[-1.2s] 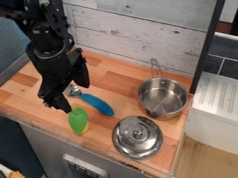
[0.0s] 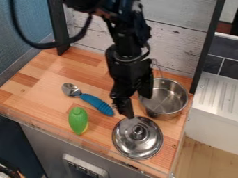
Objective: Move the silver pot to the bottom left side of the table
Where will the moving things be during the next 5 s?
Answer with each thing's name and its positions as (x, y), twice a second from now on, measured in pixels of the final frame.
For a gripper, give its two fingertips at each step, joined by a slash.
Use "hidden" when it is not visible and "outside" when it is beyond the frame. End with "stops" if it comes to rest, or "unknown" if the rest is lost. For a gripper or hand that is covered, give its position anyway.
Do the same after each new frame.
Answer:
silver pot: (163, 98) (163, 98) (164, 97) (163, 93) (144, 80) (99, 60) (65, 66) (30, 71) (27, 76) (32, 81) (35, 83)
black robot gripper: (131, 117)/(149, 98) (140, 120)/(156, 104) (147, 119)/(160, 108) (148, 113)/(154, 105) (130, 100)/(135, 92) (88, 83)/(92, 75) (55, 88)/(59, 80) (22, 93)/(25, 84) (18, 98)/(22, 89) (22, 104)/(27, 93) (25, 107)/(30, 95)

